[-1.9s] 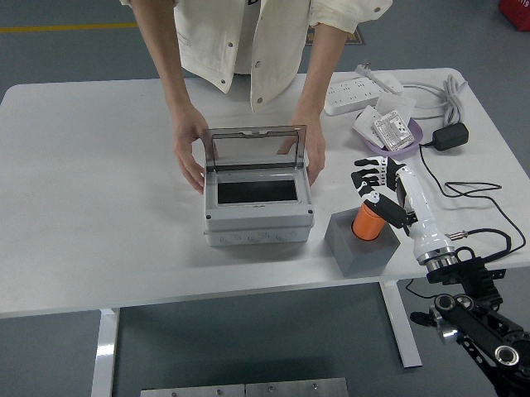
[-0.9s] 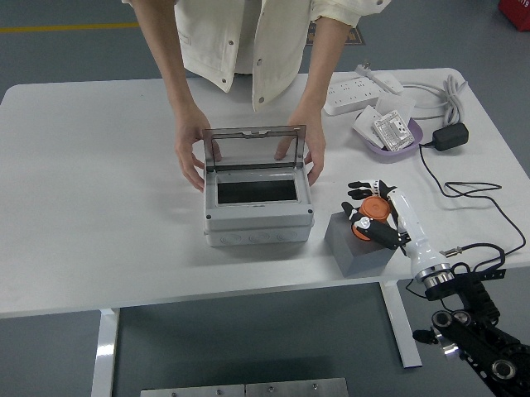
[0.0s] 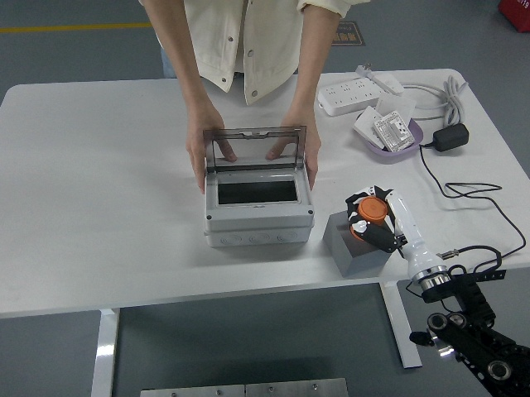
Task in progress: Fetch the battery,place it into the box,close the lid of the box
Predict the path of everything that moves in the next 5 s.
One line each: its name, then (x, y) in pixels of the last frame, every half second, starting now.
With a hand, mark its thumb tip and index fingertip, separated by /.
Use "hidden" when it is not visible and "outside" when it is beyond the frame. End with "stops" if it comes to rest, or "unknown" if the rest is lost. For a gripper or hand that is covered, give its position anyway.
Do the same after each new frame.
orange cylindrical battery: (369, 218) (369, 218) (370, 215) (371, 204) (350, 170) (306, 164) (274, 164) (261, 168) (263, 170) (267, 172) (266, 186)
black and white robot hand: (349, 218)/(347, 203) (350, 218)/(348, 203) (349, 207)/(345, 194) (348, 197)/(344, 184) (322, 171)/(317, 159) (279, 169)/(274, 159) (247, 171)/(242, 161) (234, 176)/(229, 166) (232, 175)/(230, 165) (220, 169)/(231, 159) (214, 169)/(230, 156)

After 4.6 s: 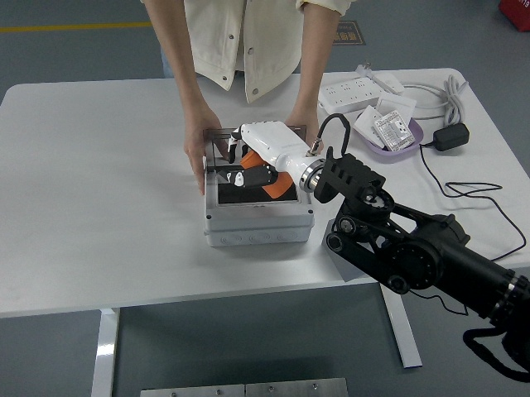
orange cylindrical battery: (267, 174) (266, 189) (265, 182) (265, 179) (274, 190) (282, 196) (283, 196) (284, 195) (284, 195) (284, 195) (284, 191)
black and white robot hand: (217, 170)/(231, 160) (214, 169)/(230, 156) (211, 163)/(229, 152) (211, 145)/(230, 135) (224, 113)/(244, 105) (229, 95)/(250, 80) (227, 106)/(247, 85) (224, 133)/(241, 111) (225, 149)/(241, 127) (228, 145)/(244, 124) (229, 136)/(246, 115)
human hand on the left: (233, 159)/(205, 189) (231, 159)/(205, 189) (188, 175)/(186, 203) (202, 152)/(194, 190) (222, 145)/(205, 178) (221, 158)/(206, 178) stops
human hand on the right: (269, 157)/(311, 187) (269, 157)/(311, 187) (272, 156)/(311, 185) (266, 159)/(298, 185) (294, 168)/(307, 184) (292, 157)/(313, 177) (276, 155)/(309, 175) (277, 160)/(310, 177) (277, 159)/(311, 177) (277, 159)/(311, 177) (276, 155)/(310, 172)

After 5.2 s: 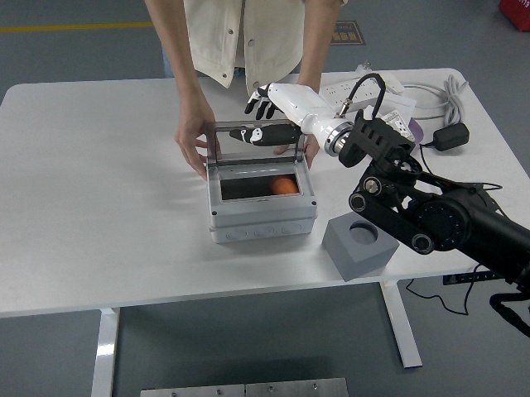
transparent box lid: (256, 144) (256, 140) (256, 139) (256, 139) (256, 145) (257, 154) (259, 165) (262, 178) stops
black and white robot hand: (229, 133)/(247, 112) (232, 121)/(249, 101) (233, 118)/(252, 102) (234, 122)/(253, 110) (235, 139)/(254, 123) (234, 159)/(252, 139) (235, 174)/(253, 154) (249, 155)/(265, 139) (309, 115)/(315, 102) (402, 105)/(391, 95) (444, 118)/(431, 116)

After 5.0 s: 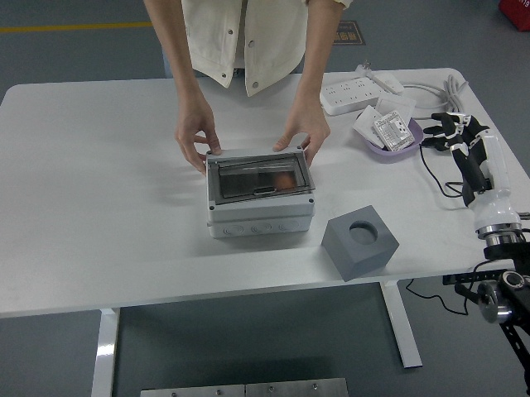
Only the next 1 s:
human hand on the left: (218, 153)/(206, 170) (218, 152)/(205, 175) (216, 159)/(203, 198)
human hand on the right: (276, 149)/(307, 167) (275, 149)/(311, 174) (288, 152)/(315, 182)

